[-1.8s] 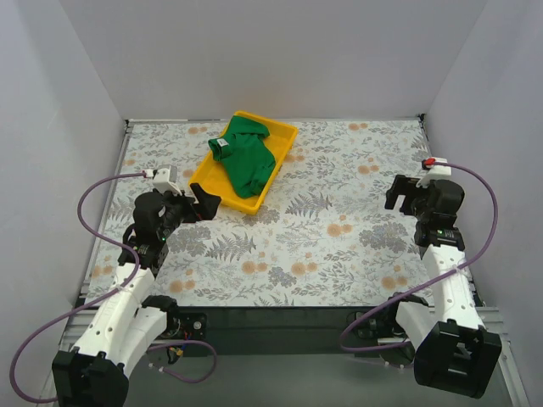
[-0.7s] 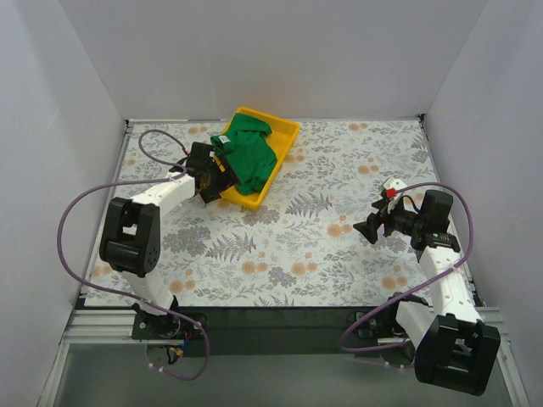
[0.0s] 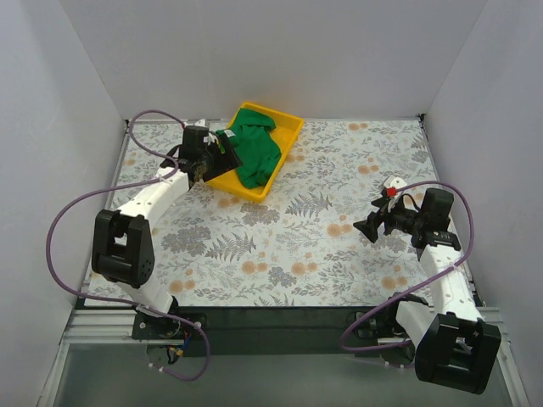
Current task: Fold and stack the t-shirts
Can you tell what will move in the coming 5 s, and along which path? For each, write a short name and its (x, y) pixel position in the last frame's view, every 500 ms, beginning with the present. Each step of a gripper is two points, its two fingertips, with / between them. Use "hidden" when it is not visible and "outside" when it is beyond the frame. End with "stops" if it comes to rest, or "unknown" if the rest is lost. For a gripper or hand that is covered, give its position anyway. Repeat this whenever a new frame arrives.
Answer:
green t-shirt: (253, 147) (253, 147) (254, 147) (274, 133) (325, 154) (350, 187) (333, 211) (321, 223) stops
yellow plastic tray: (250, 152) (250, 152) (250, 152) (250, 152) (250, 152) (250, 152) (250, 152) (250, 152) (250, 152) (204, 164) (172, 165)
robot's left gripper: (221, 172)/(241, 163) (231, 148)/(249, 140) (236, 144)/(240, 143) (274, 88)/(276, 88) (344, 46)/(345, 48) (373, 85)/(375, 86) (296, 196)/(310, 200) (241, 193)/(270, 199) (261, 180)/(278, 185) (250, 191)/(254, 192) (193, 182)/(197, 182)
robot's right gripper: (354, 222)/(371, 203) (354, 222)/(371, 203) (354, 223)/(371, 204) (355, 222)/(372, 203) (369, 213)/(391, 199) (385, 207)/(411, 200) (379, 208)/(404, 199) (362, 217)/(379, 201) (360, 219)/(376, 202) stops

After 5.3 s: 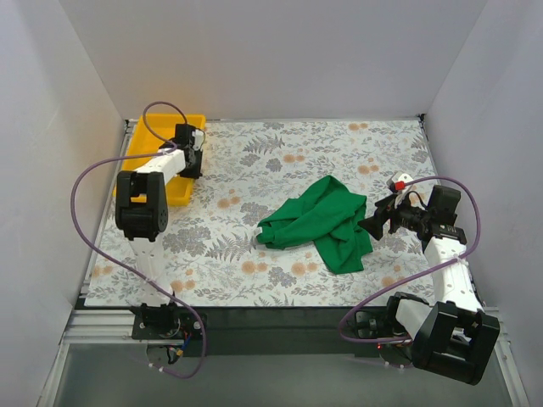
green t-shirt: (321, 223) (321, 223) (321, 223) (321, 223) (321, 223) (322, 223) (320, 223) (319, 222) (318, 222) (308, 210) (303, 197)
robot's left gripper: (191, 177)/(195, 178) (168, 165)/(197, 164) (245, 212)/(263, 210) (258, 241)/(274, 230) (269, 239)/(282, 231) (280, 232)/(282, 231) (282, 222)/(283, 221) (280, 217)/(282, 216) (274, 212)/(276, 212) (261, 196)/(263, 196) (250, 174)/(252, 174)
robot's right gripper: (358, 220)/(375, 204) (359, 221)/(375, 204) (360, 209)/(375, 196) (354, 212)/(367, 205) (354, 213)/(368, 206) (356, 219)/(369, 212) (344, 237)/(353, 228) (351, 238)/(353, 237) (357, 220)/(357, 220) (366, 182)/(366, 182) (375, 161)/(375, 161)

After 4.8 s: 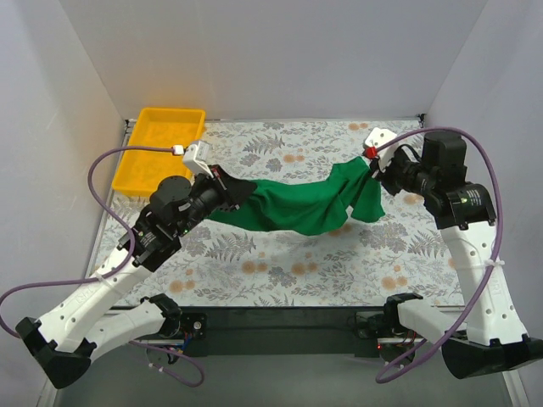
green t-shirt: (302, 201) (304, 193) (299, 154) (307, 187) (312, 215) (312, 216) (312, 216) (312, 220) stops
robot's left gripper: (254, 182)/(256, 182) (248, 168)/(250, 168) (245, 106)/(246, 105) (248, 190)/(251, 188) (225, 219)/(241, 211) (221, 225)/(236, 218) (220, 226)/(235, 218) (221, 227)/(236, 218) (227, 228)/(243, 218) (234, 209)/(250, 203) (236, 206)/(252, 201)
robot's right gripper: (370, 168)/(370, 168) (379, 159)/(379, 159) (392, 127)/(392, 127) (381, 205)/(381, 205) (353, 250)/(357, 225) (338, 273)/(337, 254) (334, 269)/(334, 268) (319, 293)/(319, 293) (330, 236)/(330, 219) (384, 201)/(393, 196) (376, 203)/(381, 200)

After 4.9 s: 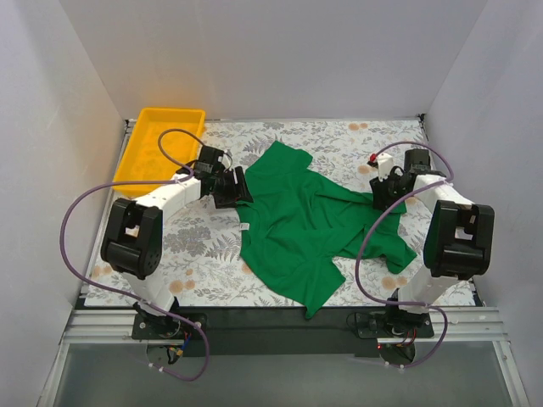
green t-shirt: (311, 223) (315, 221) (323, 206) stops
robot's left gripper: (236, 206)/(252, 201) (229, 215)/(245, 210) (225, 215)/(241, 210) (232, 237)/(246, 229) (240, 252)/(251, 244) (247, 260)/(260, 251) (253, 260)/(266, 252) (255, 263)/(268, 254) (255, 265)/(268, 257) (254, 259)/(268, 251) (251, 258)/(265, 249)
robot's right gripper: (374, 206)/(381, 202) (379, 180)/(379, 180) (375, 131)/(395, 126) (347, 256)/(344, 234) (339, 266)/(337, 244) (351, 231)/(363, 215) (354, 226)/(367, 211) (355, 226)/(368, 211) stops

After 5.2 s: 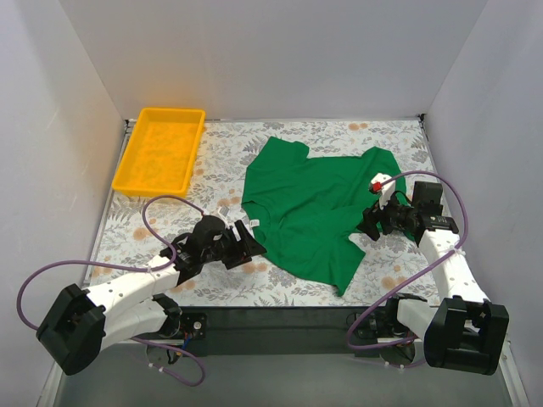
green t-shirt: (323, 206) (323, 206) (323, 206) (322, 206) (309, 202) (305, 199) stops
robot's left gripper: (251, 258)/(265, 249) (252, 266)/(266, 256) (259, 259)/(269, 251) (252, 249)/(254, 248) (230, 214)/(232, 213) (224, 193)/(227, 191) (208, 187)/(224, 177) (231, 246)/(245, 235) (243, 274)/(259, 263) (251, 275)/(265, 265) (258, 277)/(270, 270)

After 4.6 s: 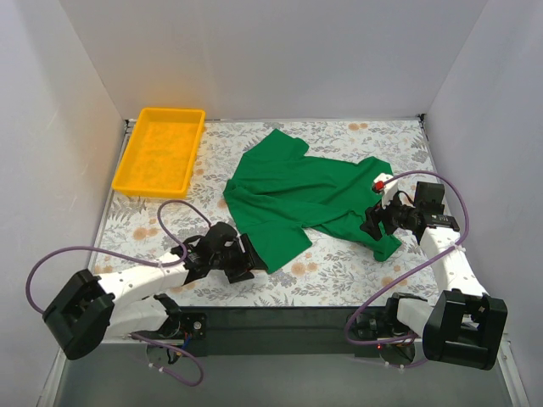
green t-shirt: (304, 198) (304, 198) (303, 199) (302, 203) (301, 206) (301, 208) (300, 209) (300, 209) (301, 210) (300, 221) (300, 228)
robot's left gripper: (253, 275)/(267, 267) (260, 276)/(272, 270) (267, 272)/(272, 269) (263, 271)/(264, 270) (238, 272)/(239, 271) (232, 273)/(233, 272) (223, 271)/(225, 270) (224, 271)/(225, 270) (223, 266)/(225, 264) (214, 260)/(217, 258) (201, 251)/(218, 242)
robot's right gripper: (361, 226)/(375, 212) (361, 226)/(375, 212) (361, 226)/(375, 212) (371, 233)/(383, 216) (387, 247)/(397, 230) (381, 252)/(389, 240) (384, 240)/(391, 226) (383, 248)/(387, 239) (392, 242)/(392, 242) (395, 266)/(396, 254) (377, 233)/(383, 220)

